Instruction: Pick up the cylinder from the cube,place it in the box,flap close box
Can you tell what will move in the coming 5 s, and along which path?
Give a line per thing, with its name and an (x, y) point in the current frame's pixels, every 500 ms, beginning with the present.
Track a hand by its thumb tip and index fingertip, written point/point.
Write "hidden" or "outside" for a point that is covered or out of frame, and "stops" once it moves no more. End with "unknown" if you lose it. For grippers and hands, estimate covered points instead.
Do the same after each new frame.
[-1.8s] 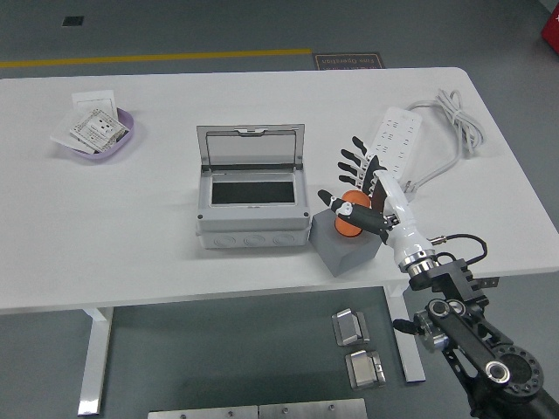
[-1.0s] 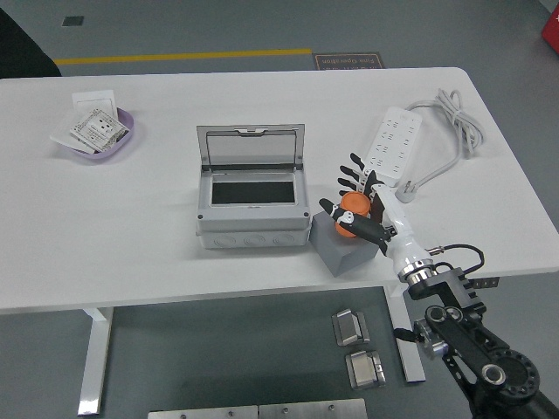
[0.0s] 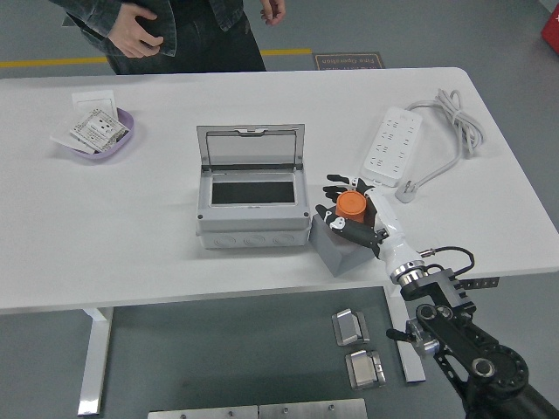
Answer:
orange cylinder: (349, 215) (349, 215) (349, 216) (351, 214) (355, 198) (337, 177) (273, 173) (251, 166) (259, 165) (264, 180) (264, 188)
black and white robot hand: (317, 207)/(328, 176) (325, 200)/(325, 182) (328, 203)/(323, 192) (331, 200)/(325, 192) (335, 182)/(329, 175) (313, 166)/(304, 156) (244, 171)/(236, 163) (226, 176)/(216, 164) (235, 177)/(227, 163) (238, 184)/(231, 177) (237, 193)/(229, 185)
human hand on the left: (156, 17)/(162, 40) (176, 38)/(174, 65) (236, 86)/(231, 110) (241, 121)/(242, 138) (240, 125)/(239, 150) (237, 124)/(234, 148) (237, 123)/(233, 147) (237, 123)/(233, 147) (237, 122)/(234, 145) (237, 122)/(234, 141) (237, 122)/(234, 140)
human hand on the right: (267, 19)/(271, 24) (253, 86)/(253, 99) (259, 125)/(262, 148) (261, 127)/(264, 156) (262, 127)/(265, 159) (262, 126)/(265, 160) (263, 124)/(265, 158) stops

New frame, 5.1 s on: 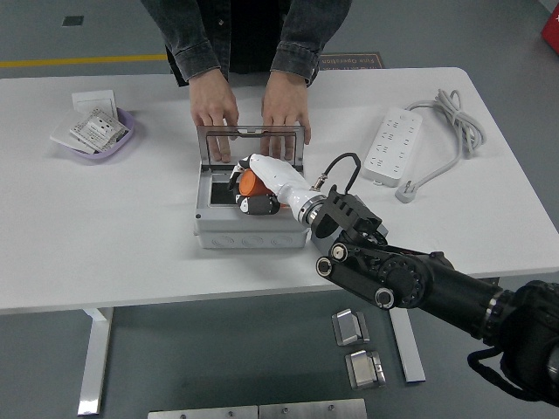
orange cylinder: (264, 189) (266, 188) (249, 190) (232, 192) (225, 194) (241, 192) (267, 193) (272, 193) stops
black and white robot hand: (237, 195)/(229, 186) (237, 189)/(225, 175) (224, 199)/(224, 168) (215, 198)/(222, 159) (206, 185)/(214, 143) (209, 172)/(218, 127) (210, 146)/(221, 105) (219, 125)/(234, 94) (230, 132)/(247, 105) (217, 151)/(231, 119) (215, 171)/(226, 137)
human hand on the left: (237, 122)/(234, 140) (237, 122)/(234, 140) (237, 122)/(234, 140) (237, 122)/(234, 140) (219, 119)/(216, 131) (198, 151)/(216, 175) (213, 130)/(210, 147) (234, 123)/(232, 146) (238, 123)/(238, 146) stops

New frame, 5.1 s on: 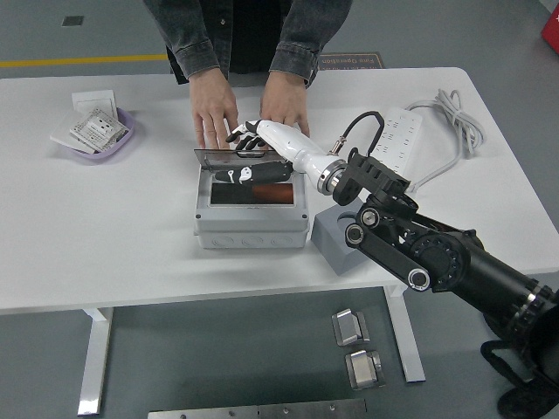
transparent hinged box lid: (251, 159) (251, 166) (251, 183) stops
black and white robot hand: (215, 175)/(226, 141) (218, 194)/(229, 156) (229, 195)/(238, 158) (273, 154)/(283, 118) (333, 114)/(339, 91) (388, 111)/(377, 95) (411, 120)/(390, 102) (422, 116)/(395, 97) (435, 109)/(406, 86) (444, 102)/(414, 79) (436, 106)/(414, 83)
human hand on the right: (262, 122)/(264, 155) (262, 121)/(264, 150) (261, 119)/(263, 148) (239, 102)/(247, 113) (94, 72)/(102, 83) outside outside outside outside outside outside

